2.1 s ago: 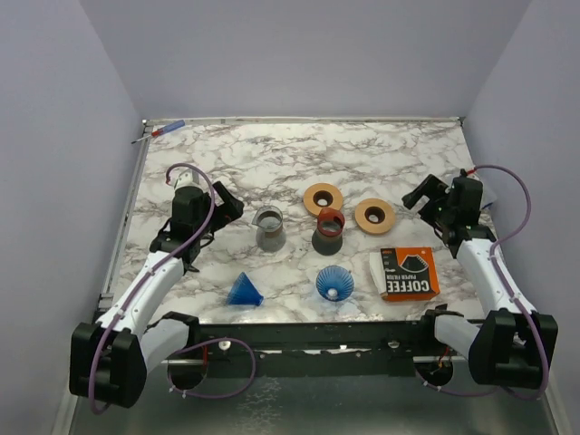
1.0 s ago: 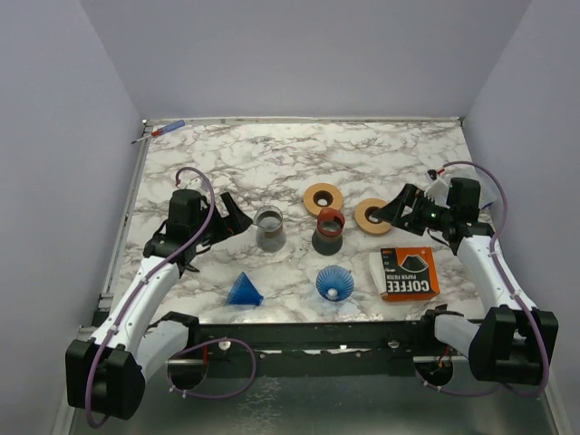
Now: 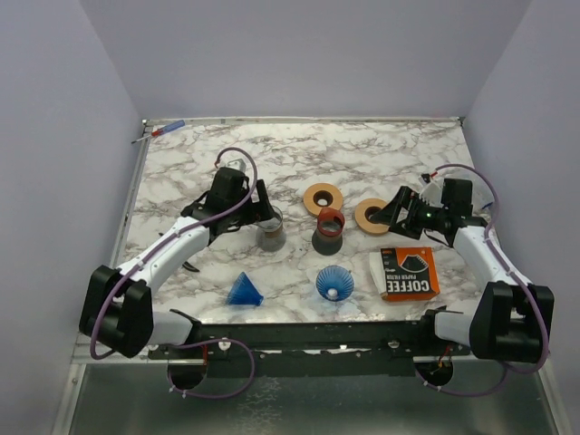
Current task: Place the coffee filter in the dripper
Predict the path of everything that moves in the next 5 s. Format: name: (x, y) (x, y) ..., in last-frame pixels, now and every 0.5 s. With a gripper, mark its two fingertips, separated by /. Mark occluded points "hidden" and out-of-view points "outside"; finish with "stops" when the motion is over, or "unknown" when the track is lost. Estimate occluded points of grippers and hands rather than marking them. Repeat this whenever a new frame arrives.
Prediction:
clear glass carafe: (269, 228) (269, 228) (265, 225) (259, 223) stops
wooden ring holder: (323, 199) (323, 199) (323, 199) (323, 199) (323, 199) (323, 199) (323, 199) (323, 199) (323, 199) (325, 191) (328, 176)
robot's left gripper: (245, 217)/(273, 211) (240, 219)/(268, 218) (237, 215)/(257, 215) (222, 214)/(250, 213) (222, 203)/(254, 202) (218, 211)/(251, 211) (218, 205)/(250, 205) stops
robot's right gripper: (372, 218)/(389, 228) (373, 219)/(390, 230) (374, 220)/(392, 231) (374, 218)/(392, 228) (374, 215)/(392, 225) (352, 194)/(373, 201) (334, 183)/(357, 185) (323, 195)/(343, 195) (321, 196)/(340, 194) (327, 197)/(338, 195) (332, 182)/(343, 181)

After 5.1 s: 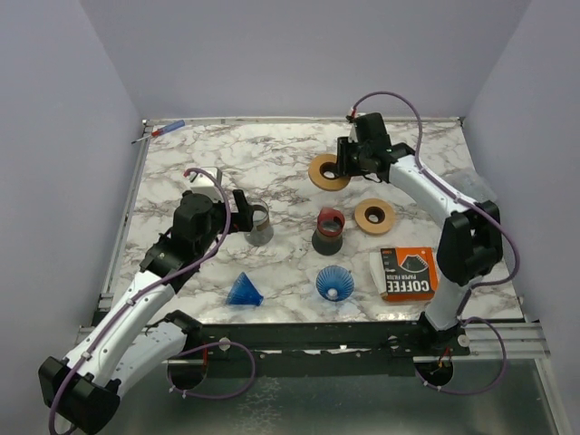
wooden ring holder: (329, 172) (337, 170) (335, 188) (329, 190) (328, 194) (329, 197) (317, 193) (286, 190) (258, 191) (259, 198) (261, 200)
robot's left gripper: (221, 206)/(252, 207) (245, 210)/(273, 208) (289, 207)/(305, 202) (312, 204)/(320, 199) (317, 201)/(321, 197) (323, 203)/(323, 202) (316, 203)/(317, 202) (271, 186)/(272, 185) (248, 194)/(248, 193) (251, 202)/(251, 201) (252, 204)/(252, 204)
robot's right gripper: (336, 171)/(348, 170) (348, 168)/(360, 167) (341, 186)/(352, 184) (334, 189)/(344, 187) (332, 191)/(343, 189) (336, 195)/(347, 193) (329, 192)/(356, 188) (323, 195)/(347, 193) (315, 200)/(334, 198) (301, 200)/(308, 201) (282, 204)/(283, 206)

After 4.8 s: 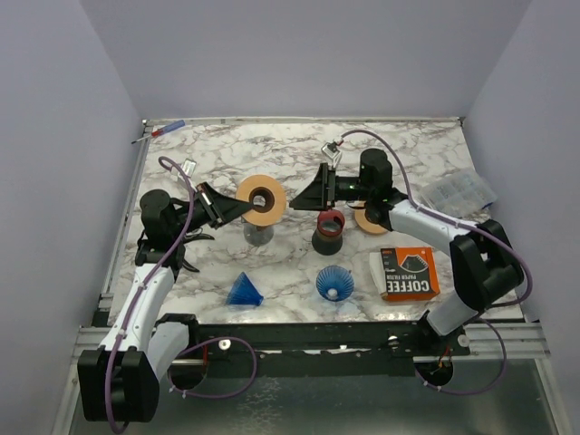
robot's left gripper: (252, 204)/(252, 204) (252, 205)/(252, 205) (249, 211)/(255, 204) (233, 199)/(249, 193) (192, 202)/(220, 195) (183, 211)/(212, 202) (184, 215)/(212, 205) stops
robot's right gripper: (289, 205)/(293, 207) (278, 201)/(278, 203) (279, 203)/(279, 203) (283, 207)/(283, 207) (280, 202)/(281, 203) (271, 199)/(272, 199) (270, 200)/(270, 200) (270, 201)/(270, 202) (270, 202)/(271, 203) (270, 204)/(272, 207) (270, 207)/(273, 211)

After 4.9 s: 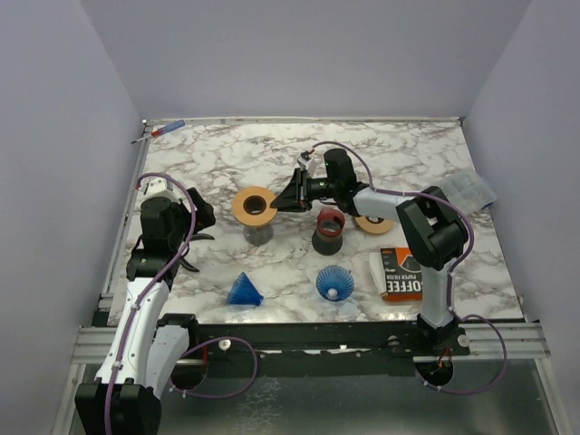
blue cone dripper: (244, 291) (244, 291) (244, 291) (244, 291) (244, 291) (244, 291) (244, 291) (246, 291) (242, 287) (230, 257) (210, 232)
robot's left gripper: (182, 216)/(210, 206) (182, 216)/(210, 206) (189, 216)/(217, 208) (208, 237)/(233, 226) (211, 267)/(236, 254) (231, 285)/(249, 276) (244, 286)/(259, 280) (249, 286)/(254, 284) (248, 280)/(248, 280) (239, 250)/(239, 250) (216, 226)/(216, 226)
robot's right gripper: (270, 207)/(273, 210) (274, 196)/(286, 203) (292, 185)/(312, 187) (310, 200)/(331, 202) (312, 203)/(332, 205) (312, 207)/(332, 209) (313, 214)/(333, 217) stops

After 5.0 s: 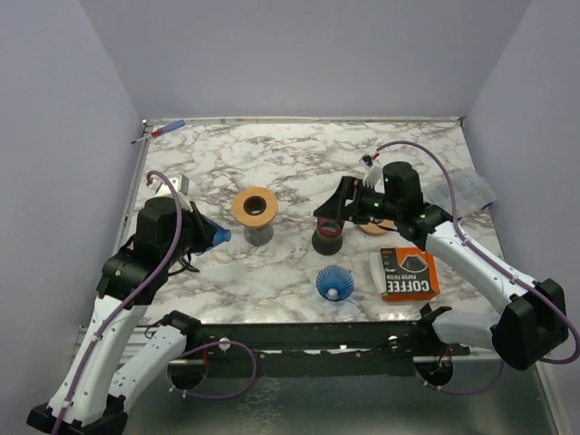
blue cone dripper: (209, 234) (216, 208) (279, 221) hidden hidden hidden hidden hidden (313, 231) stops
robot's left gripper: (217, 228)/(217, 228) (227, 202)/(227, 202) (289, 220)/(289, 220) (310, 247)/(310, 247) (312, 257)/(312, 257) (313, 260)/(313, 260) (315, 254)/(319, 268) (308, 225)/(329, 257) (266, 211)/(299, 219) (295, 229)/(307, 230) (305, 232)/(305, 232)
robot's right gripper: (315, 212)/(334, 215) (325, 204)/(342, 208) (334, 200)/(349, 205) (330, 203)/(342, 206) (306, 227)/(317, 224) (304, 243)/(310, 240) (309, 239)/(309, 238) (314, 229)/(314, 229) (318, 225)/(318, 225) stops

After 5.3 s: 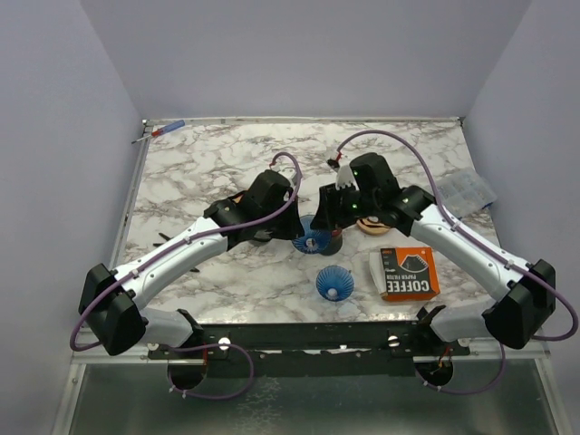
blue cone dripper: (311, 234) (306, 230) (290, 212) (266, 186) (250, 183) (251, 193) stops
robot's left gripper: (304, 233)/(304, 233) (300, 230)/(300, 230) (285, 212)/(285, 212) (258, 180)/(258, 180) (242, 185)/(242, 185) (243, 197)/(243, 197) (245, 199)/(247, 199) (236, 198)/(257, 193) (229, 192)/(247, 188) (229, 191)/(240, 189) (227, 195)/(237, 193)
robot's right gripper: (311, 225)/(324, 220) (315, 210)/(337, 204) (334, 201)/(353, 201) (333, 206)/(350, 207) (332, 207)/(350, 208) (332, 207)/(350, 208) (332, 207)/(349, 209) (329, 208)/(346, 210) (311, 197)/(324, 198) (282, 195)/(293, 196) (271, 194)/(280, 196)

